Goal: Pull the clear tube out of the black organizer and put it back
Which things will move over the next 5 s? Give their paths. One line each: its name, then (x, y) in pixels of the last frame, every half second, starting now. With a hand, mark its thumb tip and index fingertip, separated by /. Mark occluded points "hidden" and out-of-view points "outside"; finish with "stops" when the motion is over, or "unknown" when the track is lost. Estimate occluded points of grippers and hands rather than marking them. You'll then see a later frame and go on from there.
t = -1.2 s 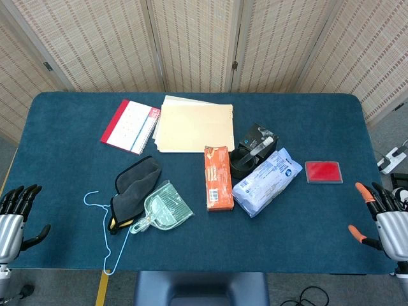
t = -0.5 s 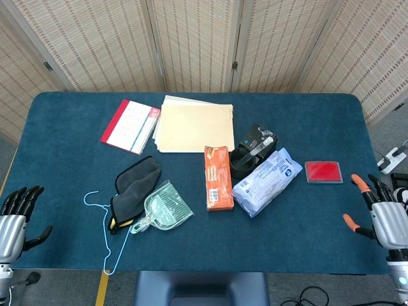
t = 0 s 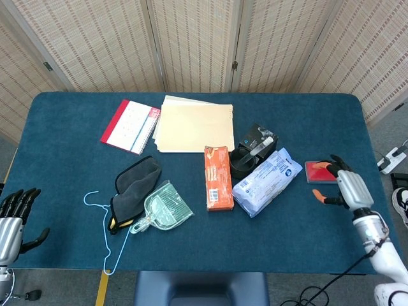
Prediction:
clear tube with white cap: (254, 152) (254, 152) (254, 152) (254, 152) (255, 152) (255, 152) (255, 152) (251, 152) (254, 150) (267, 147) (272, 152)
right robot hand: (314, 191)/(314, 166) (286, 172)/(288, 146) (271, 163)/(272, 140) (260, 158)/(261, 141) (258, 155)/(259, 144) (258, 153)/(258, 145) (257, 153)/(256, 144) (254, 153)/(253, 143) (257, 152)/(255, 141) (270, 150)/(269, 138) (275, 153)/(274, 143)

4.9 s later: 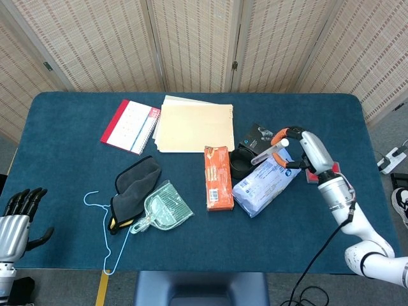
clear tube with white cap: (270, 152) (279, 149) (274, 150) (281, 147) (274, 153) (283, 147) (268, 151) (258, 150) (250, 151) (248, 154) (248, 146)
right robot hand: (273, 154)/(272, 143) (280, 152)/(280, 142) (279, 152)/(278, 142) (283, 151)/(282, 140) (278, 154)/(277, 143) (285, 151)/(283, 141) (273, 153)/(272, 142) (263, 151)/(261, 140) (252, 151)/(251, 140) (251, 157)/(252, 139) (279, 165)/(280, 125)

